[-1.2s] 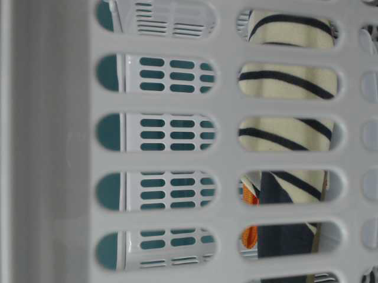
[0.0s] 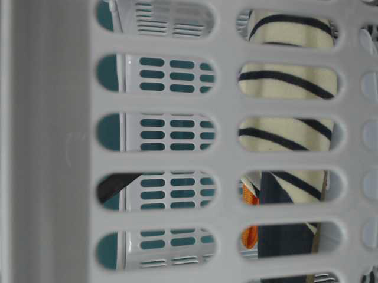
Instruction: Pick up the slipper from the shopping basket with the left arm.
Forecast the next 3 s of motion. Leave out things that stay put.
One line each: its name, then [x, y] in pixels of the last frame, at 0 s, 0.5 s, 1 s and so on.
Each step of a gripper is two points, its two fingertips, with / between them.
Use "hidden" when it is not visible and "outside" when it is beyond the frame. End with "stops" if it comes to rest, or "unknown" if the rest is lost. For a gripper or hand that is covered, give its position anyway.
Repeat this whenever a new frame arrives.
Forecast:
cream and navy striped slipper: [289, 150] [290, 151] [292, 151] [187, 140] [80, 143] [73, 144] [77, 144]
black robot gripper: [164, 160]/[158, 160] [232, 125]/[229, 129] [275, 127]/[274, 132] [171, 144]/[173, 148] [66, 148]/[67, 151] [58, 150]/[60, 153] [62, 150]/[64, 153]

